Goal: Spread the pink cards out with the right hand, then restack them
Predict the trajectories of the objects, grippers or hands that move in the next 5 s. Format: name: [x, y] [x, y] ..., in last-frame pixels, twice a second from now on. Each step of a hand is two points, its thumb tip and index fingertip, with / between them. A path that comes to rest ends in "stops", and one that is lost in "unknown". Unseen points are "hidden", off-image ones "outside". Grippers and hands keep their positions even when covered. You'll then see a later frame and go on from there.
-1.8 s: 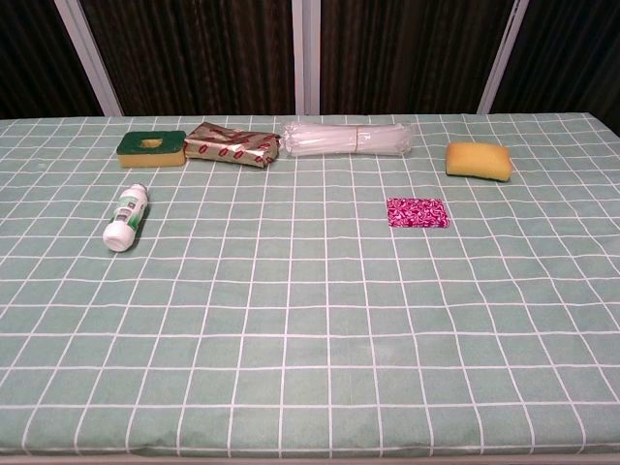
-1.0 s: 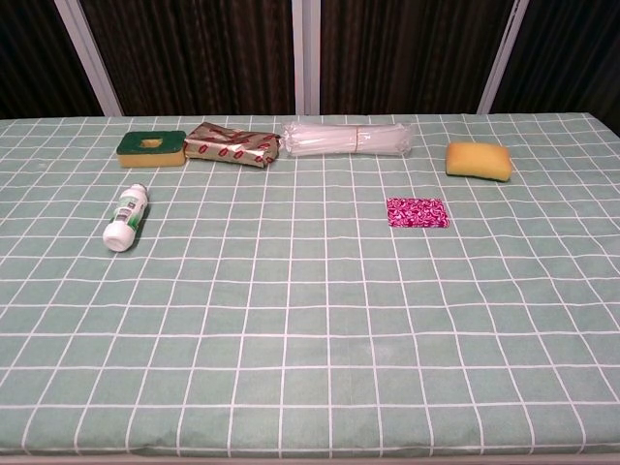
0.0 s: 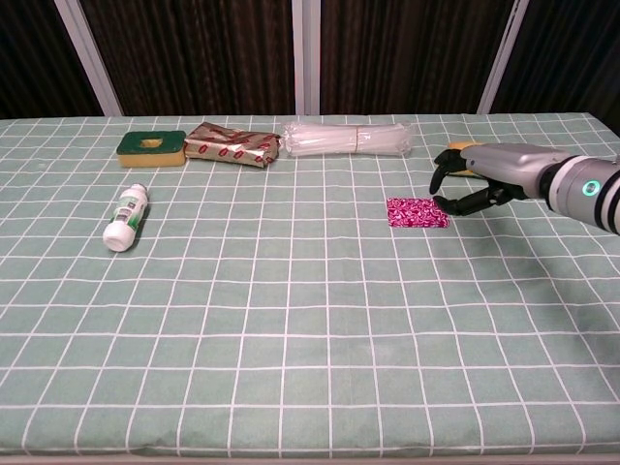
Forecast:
pink patterned card: [418, 212] [418, 213] [419, 218] [433, 240] [440, 248] [440, 248] [443, 253] [445, 259] [448, 264] [460, 280] [468, 290]
pink patterned card: [418, 212] [418, 213] [418, 216] [422, 225] [423, 228] [423, 228] [428, 235] [432, 242] [436, 247] stops
right robot hand: [434, 198]/[432, 193] [418, 205]/[418, 200] [411, 217]/[410, 210] [432, 244]/[427, 233] [449, 229]/[446, 218] [415, 221]/[414, 212] [420, 235]/[418, 227] [436, 249]/[430, 238] [445, 264]/[437, 252] [459, 287]/[449, 272] [473, 302]/[457, 283]

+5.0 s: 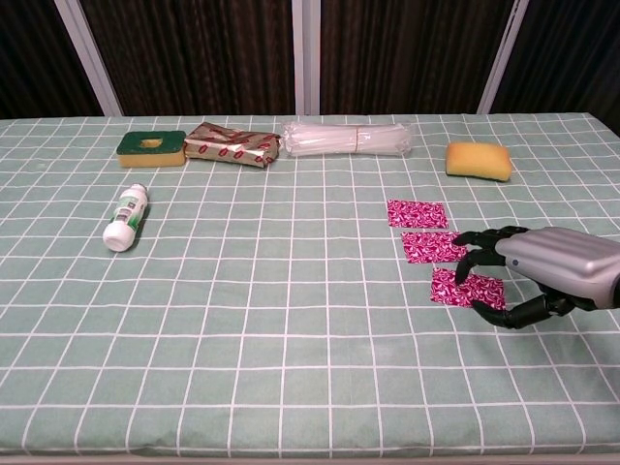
pink patterned card: [418, 214] [418, 214] [418, 214] [418, 214] [418, 214] [418, 214] [418, 213] [418, 212] [418, 212] [423, 205] [434, 210]
right robot hand: [473, 302]/[457, 283] [477, 226]/[467, 193] [489, 219]/[464, 175] [433, 220]/[418, 187] [421, 226]/[407, 193] [418, 230]/[406, 197] [419, 229]/[409, 199] [418, 228]/[408, 199] [419, 229]/[409, 199] [426, 222]/[415, 191] [440, 227]/[427, 194]

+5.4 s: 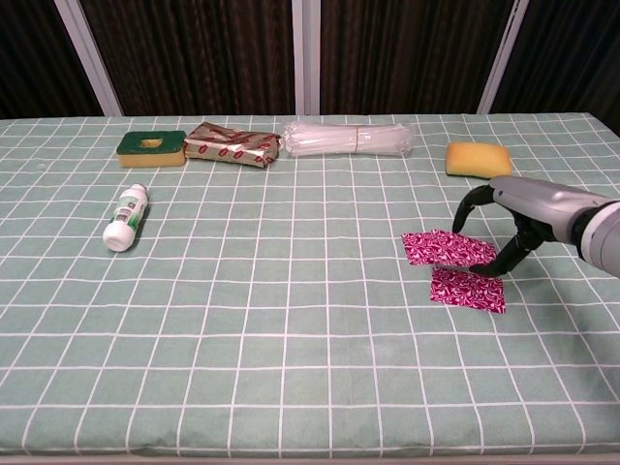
pink patterned card: [464, 250] [458, 275] [460, 282] [460, 285] stops
right robot hand: [470, 268]/[455, 232] [461, 292]/[452, 256] [460, 299]/[452, 263] [462, 303]/[452, 264] [462, 297]/[452, 256] [455, 265]/[447, 225] [435, 258]/[425, 221] [441, 263]/[431, 226] [442, 264]/[434, 229] [441, 260]/[437, 226] [443, 255]/[440, 221]

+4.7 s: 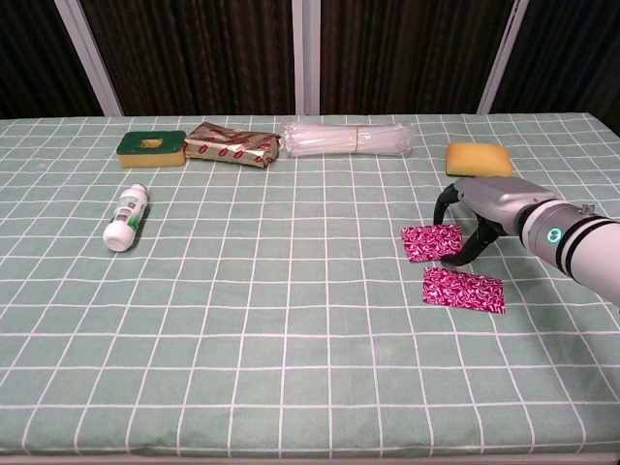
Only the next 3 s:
pink patterned card: [433, 242] [437, 235] [461, 272] [461, 280] [457, 285] stops
right robot hand: [441, 259]/[437, 225] [445, 252]/[442, 219] [470, 289]/[468, 255] [471, 299]/[470, 263] [468, 300]/[467, 266] [509, 234]/[502, 181] outside

